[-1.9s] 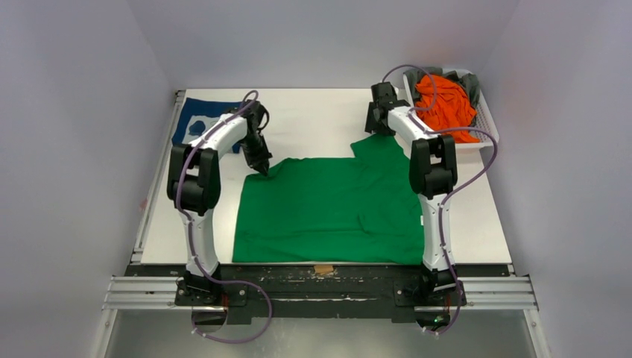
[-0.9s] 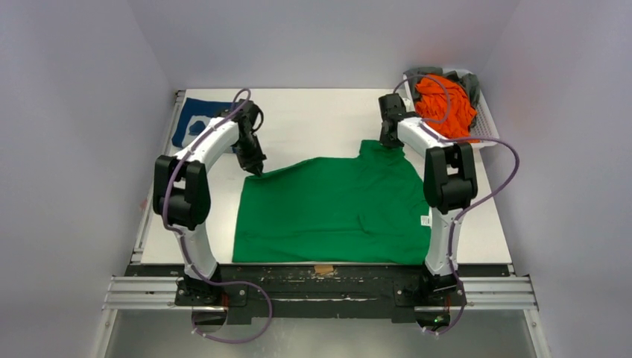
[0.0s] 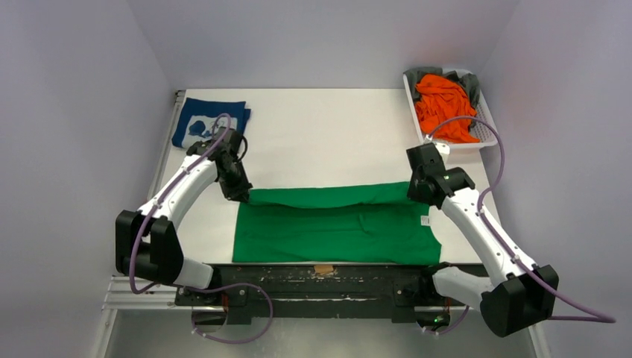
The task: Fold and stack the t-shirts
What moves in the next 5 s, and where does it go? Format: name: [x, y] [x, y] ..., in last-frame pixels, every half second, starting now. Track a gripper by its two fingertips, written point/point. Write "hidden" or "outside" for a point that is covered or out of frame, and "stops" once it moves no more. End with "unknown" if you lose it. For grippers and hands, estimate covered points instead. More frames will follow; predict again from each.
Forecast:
robot's left gripper: [248, 201]/[248, 201] [228, 225]/[248, 217] [233, 211]/[260, 199] [238, 208]/[264, 196] [240, 207]/[266, 196] [245, 204]/[271, 193] [252, 216]/[277, 204] [252, 219]/[277, 208] [251, 218]/[276, 208] stops
robot's right gripper: [416, 195]/[416, 195] [401, 234]/[410, 237] [383, 210]/[396, 214] [365, 228]/[378, 230] [369, 238]/[384, 240] [385, 214]/[400, 221] [404, 220]/[408, 222] [419, 195]/[426, 198] [387, 195]/[400, 199] [357, 222]/[370, 223] [351, 242]/[364, 240]

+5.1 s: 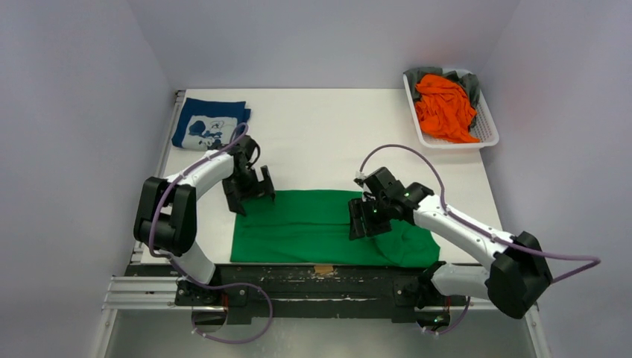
green t-shirt: [335, 227] [335, 227] [324, 207] [308, 179] [309, 168] [314, 166] [314, 166] [314, 166] [314, 169] [313, 178] [313, 172]
robot's left gripper: [247, 215]/[273, 204] [262, 207]/[286, 196] [258, 227]/[283, 216] [270, 224]/[294, 211] [315, 221]/[340, 212] [306, 204]/[333, 199] [261, 228]/[282, 220] [273, 238]/[280, 235] [279, 237]/[279, 237] [280, 258]/[280, 258] [291, 215]/[291, 215]
robot's right gripper: [351, 238]/[364, 235] [370, 222]/[385, 228] [367, 197]/[381, 203] [326, 125]/[337, 127] [303, 115]/[315, 115] [314, 95]/[327, 94] [338, 169]/[352, 169] [344, 228]/[354, 229] [344, 237]/[346, 237] [350, 258]/[350, 258] [334, 219]/[334, 219]

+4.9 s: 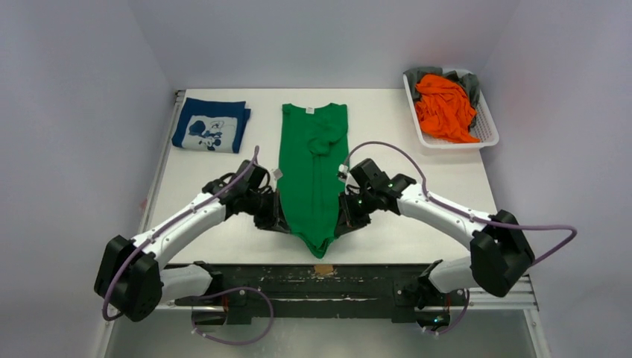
green t-shirt: [313, 175] [314, 161] [314, 154] [315, 151] [315, 151] [315, 151] [315, 151] [315, 151] [315, 151] [315, 163] [315, 179]
robot's left gripper: [289, 230]/[289, 230] [289, 183]/[289, 183] [284, 161]/[284, 161] [286, 152]/[289, 151] [272, 166]/[288, 159] [271, 197]/[281, 191] [282, 200]/[286, 198] [283, 199]/[283, 199] [283, 199]/[283, 199] [279, 210]/[279, 210] [276, 210]/[276, 210]
robot's right gripper: [336, 234]/[336, 234] [340, 187]/[340, 187] [345, 160]/[345, 160] [344, 149]/[346, 150] [350, 153]/[357, 156] [350, 189]/[357, 191] [346, 191]/[352, 192] [348, 198]/[354, 199] [347, 200]/[349, 200] [352, 212]/[352, 212] [354, 207]/[354, 207]

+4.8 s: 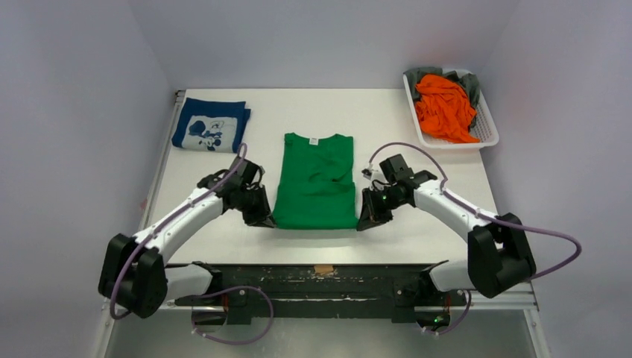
green t-shirt: [316, 183] [314, 171] [314, 159] [316, 155] [316, 154] [318, 154] [311, 152] [285, 145] [252, 130] [231, 120] [220, 117]
robot's left gripper: [275, 225]/[275, 225] [277, 163]/[277, 163] [280, 136]/[280, 136] [283, 134]/[287, 132] [274, 139]/[290, 130] [282, 153]/[295, 145] [303, 149]/[303, 149] [268, 135]/[268, 135] [228, 110]/[228, 110] [212, 88]/[212, 88] [195, 89]/[195, 89]
robot's right gripper: [358, 228]/[358, 228] [357, 163]/[357, 163] [353, 134]/[353, 134] [352, 132]/[352, 132] [355, 123]/[362, 125] [361, 140]/[369, 142] [364, 141]/[373, 142] [375, 135]/[385, 137] [380, 135]/[391, 137] stops

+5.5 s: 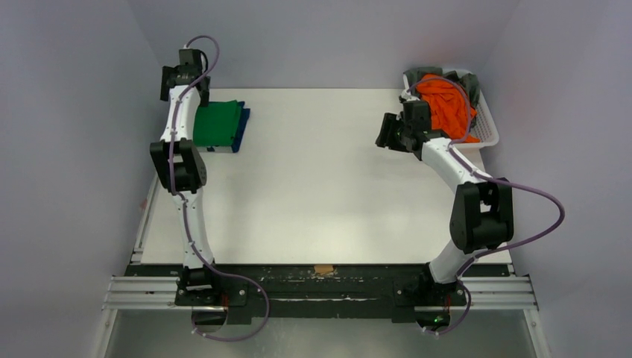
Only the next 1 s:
robot's left gripper: [165, 100]/[192, 104] [180, 100]/[208, 93] [226, 179]/[253, 169]
robot's right gripper: [377, 141]/[389, 143] [380, 140]/[392, 142] [390, 164]/[403, 167]

